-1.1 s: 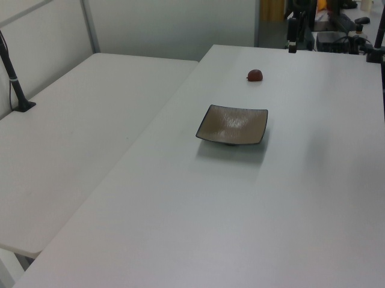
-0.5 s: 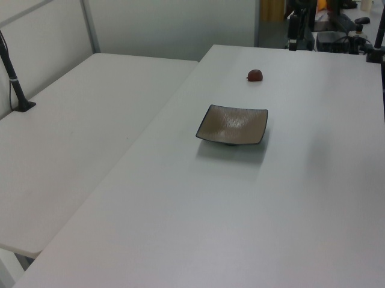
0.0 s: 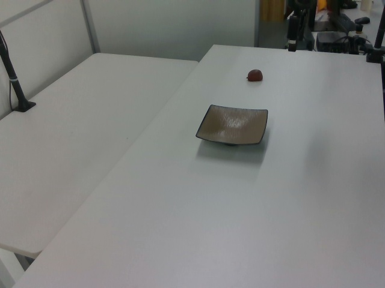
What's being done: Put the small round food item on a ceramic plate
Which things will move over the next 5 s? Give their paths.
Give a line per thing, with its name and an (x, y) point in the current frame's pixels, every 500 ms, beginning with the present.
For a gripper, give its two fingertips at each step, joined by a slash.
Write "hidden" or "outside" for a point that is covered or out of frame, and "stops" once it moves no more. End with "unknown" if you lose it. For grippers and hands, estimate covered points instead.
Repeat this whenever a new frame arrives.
small round reddish-brown food item: (255, 76) (255, 76) (255, 76) (255, 76) (255, 76) (255, 76) (255, 76) (255, 75) (254, 75) (253, 73) (252, 67)
gripper: (299, 41)/(292, 51) (288, 36)/(284, 49) (276, 35)/(276, 50) (271, 44)/(273, 61) (264, 63)/(266, 80) (259, 61)/(261, 79) (254, 64)/(256, 82) (255, 63)/(256, 81) (255, 69)/(255, 77) (254, 71)/(254, 75) (254, 62)/(254, 67)

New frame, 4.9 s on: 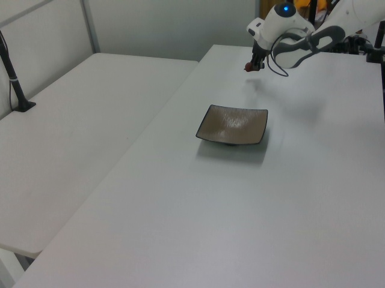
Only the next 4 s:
small round reddish-brown food item: (252, 67) (252, 69) (246, 87) (243, 102) (241, 116) (241, 122) stops
gripper: (253, 64)/(254, 68) (253, 66)/(253, 71) (246, 84)/(246, 89) (242, 100)/(241, 106) (244, 102)/(241, 114) (246, 98)/(241, 115) (281, 74)/(278, 90) (304, 74)/(303, 89) (304, 75)/(302, 89)

